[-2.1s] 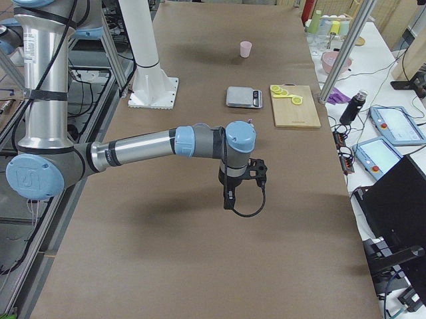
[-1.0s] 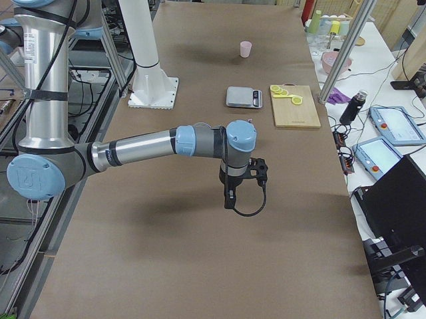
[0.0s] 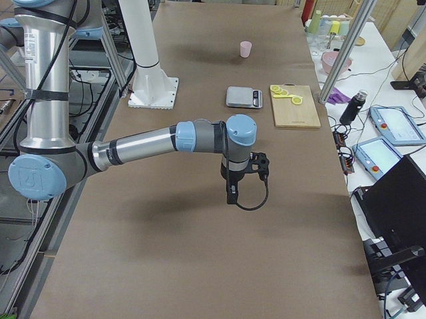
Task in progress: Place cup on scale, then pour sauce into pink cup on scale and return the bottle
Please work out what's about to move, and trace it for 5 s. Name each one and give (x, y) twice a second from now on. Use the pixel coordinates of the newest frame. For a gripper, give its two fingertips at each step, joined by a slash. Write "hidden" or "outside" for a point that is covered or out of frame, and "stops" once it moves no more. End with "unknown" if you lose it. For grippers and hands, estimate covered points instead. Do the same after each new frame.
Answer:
robot's left gripper: outside outside outside outside outside/(249, 1) (245, 10)/(248, 15) (246, 27)/(249, 34) (247, 36)/(250, 43) (244, 40)/(246, 47) (243, 43)/(245, 48) (242, 47)/(243, 49)
robot's right gripper: (228, 180)/(230, 202) (231, 178)/(233, 200) (230, 177)/(233, 199) (231, 175)/(233, 197) (231, 167)/(234, 189) stops

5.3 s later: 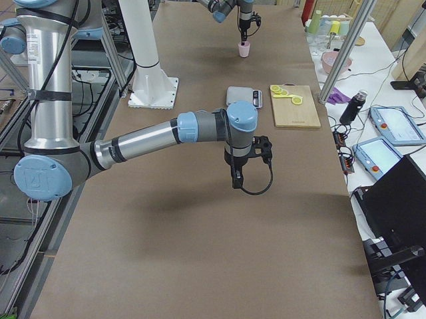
pink plastic cup: (244, 49) (244, 44) (247, 53) (250, 64) (252, 74) (244, 84) (243, 85) stops
robot's left gripper: (242, 48)/(242, 48) (242, 43)/(242, 43) (248, 42)/(248, 43) (248, 57)/(248, 57) (247, 74)/(247, 74) (239, 82)/(239, 83) (238, 85)/(238, 86) (237, 85)/(239, 87) (236, 75)/(244, 81) (232, 61)/(240, 67) (232, 58)/(240, 64)
robot's right gripper: (232, 165)/(236, 186) (232, 165)/(236, 186) (232, 165)/(236, 187) (232, 165)/(236, 187) (232, 165)/(235, 186) (232, 164)/(235, 186) (232, 164)/(236, 185) (232, 164)/(236, 185) (233, 163)/(236, 185) (235, 152)/(240, 173) (228, 122)/(231, 141)

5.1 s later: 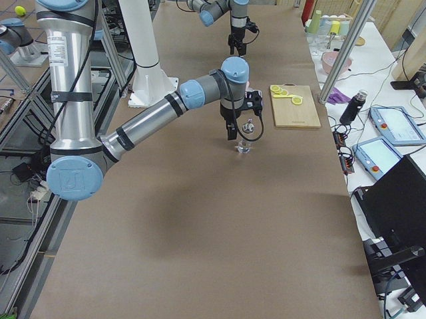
robot's right gripper: (227, 120)/(230, 138) (224, 108)/(226, 124) (225, 113)/(227, 127) (229, 120)/(232, 135) (234, 130)/(237, 145) (239, 135)/(242, 149) (242, 134)/(245, 148) (244, 134)/(248, 147) (245, 134)/(249, 147) (247, 135)/(251, 147) (250, 135)/(253, 144)

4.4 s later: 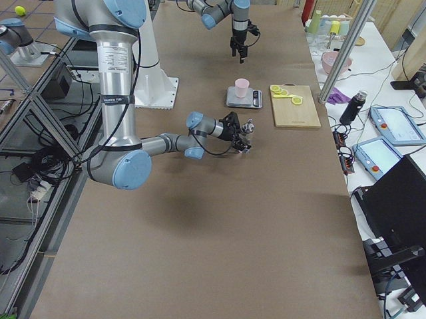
clear glass sauce bottle with metal spout: (246, 138) (246, 136) (255, 115) (263, 96) (264, 85) (260, 87) (256, 92) (252, 95) (252, 98) stops
robot's left gripper: (234, 59)/(241, 66) (234, 59)/(241, 66) (234, 59)/(241, 66) (234, 60)/(241, 66) (234, 60)/(241, 66) (238, 54)/(245, 60) (239, 49)/(245, 55) stops
robot's right gripper: (247, 136)/(250, 148) (249, 136)/(252, 145) (258, 125)/(261, 133) (266, 95)/(270, 102) (266, 86)/(270, 93) (263, 90)/(268, 96) (258, 100)/(263, 102) (254, 103)/(260, 100) stops

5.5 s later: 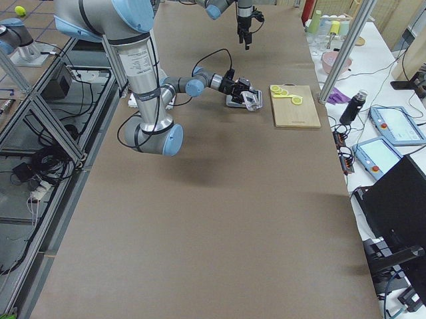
clear glass sauce bottle with metal spout: (248, 96) (249, 95) (249, 94) (249, 93) (248, 90) (248, 88) (247, 87) (248, 90) (250, 100) (251, 113) (251, 124)
robot's right gripper: (253, 103)/(256, 94) (254, 100)/(257, 91) (254, 100)/(257, 90) (254, 100)/(257, 89) (254, 100)/(257, 90) (252, 99)/(255, 93) (251, 91)/(254, 88) (253, 93)/(256, 96) (253, 107)/(255, 112) (255, 117)/(257, 125) (256, 131)/(257, 140)

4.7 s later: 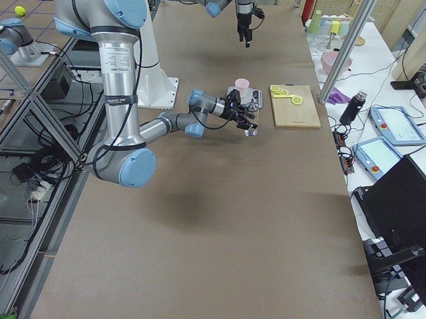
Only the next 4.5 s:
clear glass sauce bottle with metal spout: (252, 118) (251, 127) (251, 136) (251, 142) (252, 142) (252, 143) stops
robot's right gripper: (255, 119)/(257, 128) (257, 137)/(258, 146) (256, 141)/(257, 150) (254, 142)/(256, 151) (255, 142)/(257, 151) (255, 143)/(257, 153) (256, 145)/(257, 154) (256, 144)/(257, 154) (255, 140)/(256, 153) (249, 138)/(250, 153)

